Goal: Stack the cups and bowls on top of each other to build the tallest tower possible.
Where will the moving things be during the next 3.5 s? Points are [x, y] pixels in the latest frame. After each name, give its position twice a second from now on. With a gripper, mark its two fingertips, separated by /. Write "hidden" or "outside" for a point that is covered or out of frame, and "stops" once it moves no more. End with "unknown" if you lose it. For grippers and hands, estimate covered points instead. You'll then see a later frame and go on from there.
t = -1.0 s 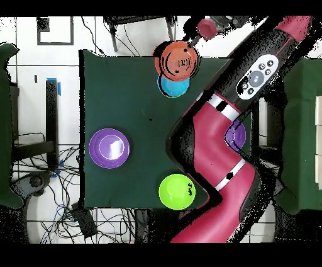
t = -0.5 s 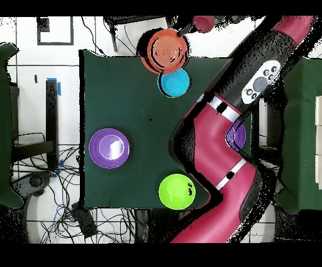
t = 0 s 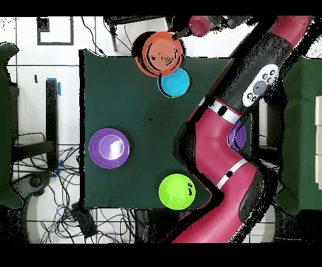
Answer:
orange bowl: [159, 54] [162, 61] [164, 65] [165, 67] [166, 66] [166, 63] stops
gripper: [177, 35]/[177, 35] [179, 43]/[179, 43] [180, 49]/[180, 49] [181, 51]/[181, 51] [181, 49]/[181, 49] [181, 46]/[181, 46] stops

